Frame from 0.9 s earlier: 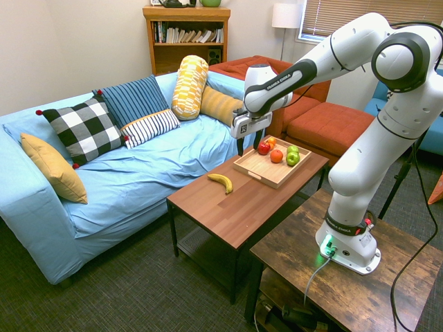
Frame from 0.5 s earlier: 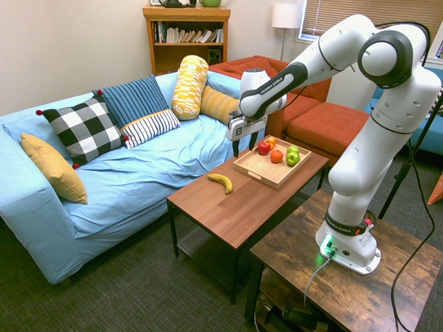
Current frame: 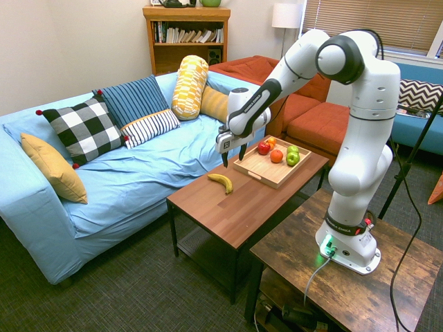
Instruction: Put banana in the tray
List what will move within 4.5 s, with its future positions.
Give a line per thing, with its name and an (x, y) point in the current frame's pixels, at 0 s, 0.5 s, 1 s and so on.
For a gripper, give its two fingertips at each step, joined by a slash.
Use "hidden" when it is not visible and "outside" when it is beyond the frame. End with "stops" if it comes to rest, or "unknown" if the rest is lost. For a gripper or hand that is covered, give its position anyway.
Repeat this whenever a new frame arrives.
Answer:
yellow banana: (222, 181) (222, 181) (222, 181) (222, 181) (223, 177) (226, 166) (228, 156) (254, 149) (268, 159) (269, 163)
robot gripper: (226, 167)/(240, 160) (217, 180)/(231, 173) (215, 185)/(230, 178) (215, 187)/(228, 180) (217, 183)/(229, 176) (223, 171)/(231, 166) (228, 159)/(234, 156) (253, 153)/(259, 150) (267, 163)/(274, 160) (268, 167)/(276, 163)

